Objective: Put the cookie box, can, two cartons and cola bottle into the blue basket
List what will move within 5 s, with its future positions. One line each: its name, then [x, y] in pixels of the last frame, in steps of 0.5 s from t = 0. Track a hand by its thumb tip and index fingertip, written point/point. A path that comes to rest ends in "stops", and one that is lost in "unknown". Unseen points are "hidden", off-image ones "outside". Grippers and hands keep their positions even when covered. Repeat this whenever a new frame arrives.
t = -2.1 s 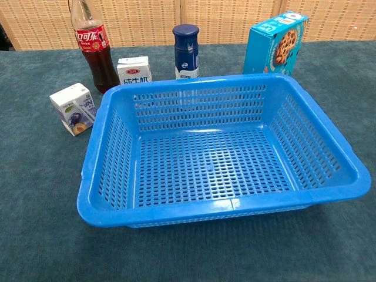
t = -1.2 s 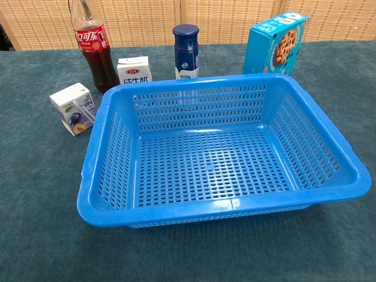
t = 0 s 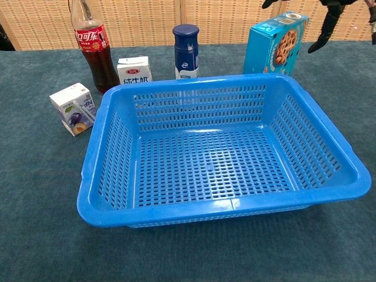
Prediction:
blue cookie box: [272, 54] [266, 54] [263, 25] [285, 3] [235, 38] [250, 89] [287, 100] [289, 106] [274, 124] [267, 129] [267, 129]
right robot hand: [310, 51]/[264, 6] [274, 40]/[250, 21] [283, 7]/[258, 0] outside outside [282, 55]/[226, 55] [323, 69]/[265, 75] [329, 72]/[265, 73] [343, 55]/[265, 35] [372, 5]/[335, 0] outside

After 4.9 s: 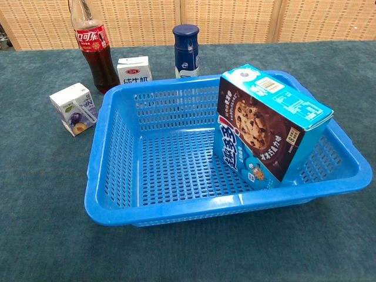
navy and white can-shaped bottle: [187, 67] [187, 67] [187, 67] [187, 67] [187, 62] [197, 38] [225, 11] [250, 17] [260, 42] [267, 63] [268, 88]
right robot hand: outside [311, 16]/[300, 0] [242, 34]/[222, 0] [197, 49]/[178, 10] [186, 47]/[178, 19] [186, 37]/[181, 9] outside outside [269, 11]/[258, 0] [274, 43]/[259, 19] [286, 46]/[254, 22]

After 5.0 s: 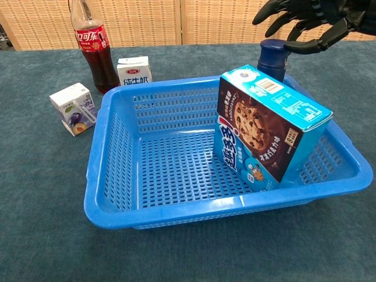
plum juice carton: [75, 109] [75, 109] [75, 109] [75, 109] [75, 109] [74, 110] [67, 105] [48, 68] [80, 58] [151, 108] [197, 159]
left robot hand: outside outside outside [50, 111]/[66, 47] [81, 126]/[92, 69] [82, 125]/[89, 89] [79, 109]/[82, 88] [56, 68]/[59, 50] [84, 57]/[97, 36] [156, 110]/[173, 90] [203, 167]/[229, 138]
right robot hand: [286, 46]/[254, 22] [318, 7]/[305, 0] outside outside outside outside outside outside outside outside outside

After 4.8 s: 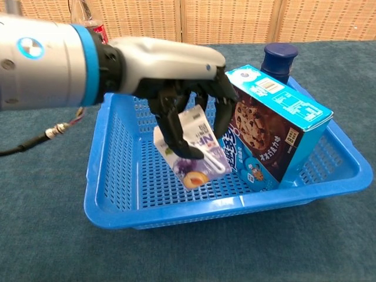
plum juice carton: [192, 148] [205, 174] [210, 186] stops
white milk carton: hidden [136, 82] [136, 82] [136, 82] [136, 82] [136, 82] [136, 82] [136, 80] [145, 65] [164, 38] [158, 61]
left robot hand: [201, 156]/[218, 135] [206, 184]/[246, 144] [200, 166]/[249, 112] [153, 110]/[201, 44] [105, 62]/[140, 1] [109, 70]/[132, 23] [124, 81]/[149, 38] [135, 80]/[153, 53] [147, 60]/[160, 46] [163, 27]/[178, 13] [153, 52]/[178, 35]

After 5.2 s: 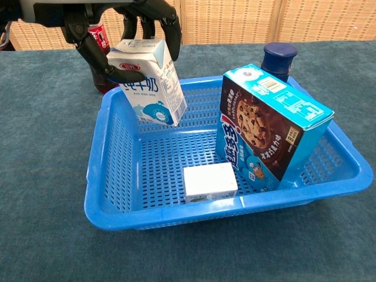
white milk carton: [149, 83] [173, 125] [186, 154] [189, 153] stops
cola bottle: [94, 42] [94, 42] [94, 42] [94, 42] [94, 42] [94, 42] [96, 42] [100, 41] [101, 32] [122, 6] [137, 5]
left robot hand: [142, 78]/[174, 58] [169, 122]/[197, 103] [171, 155]/[226, 92] [142, 100]/[197, 5] [16, 23]/[23, 0] [18, 33]/[6, 0] [62, 44]/[52, 4] [98, 48]/[93, 15] [106, 39]/[98, 6] [117, 7]/[111, 1] [131, 0]/[126, 0]

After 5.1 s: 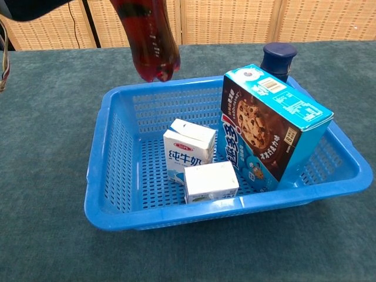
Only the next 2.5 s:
navy and white can-shaped bottle: [271, 90] [271, 90] [271, 90] [271, 90] [270, 90] [279, 92]
cola bottle: [140, 6] [145, 36] [158, 60] [159, 67] [154, 81] [197, 122]
left robot hand: [134, 0]/[129, 0] [146, 45]/[144, 0] [160, 73]/[160, 23] [162, 85]/[164, 32] [154, 86]/[173, 33] [146, 78]/[164, 19]

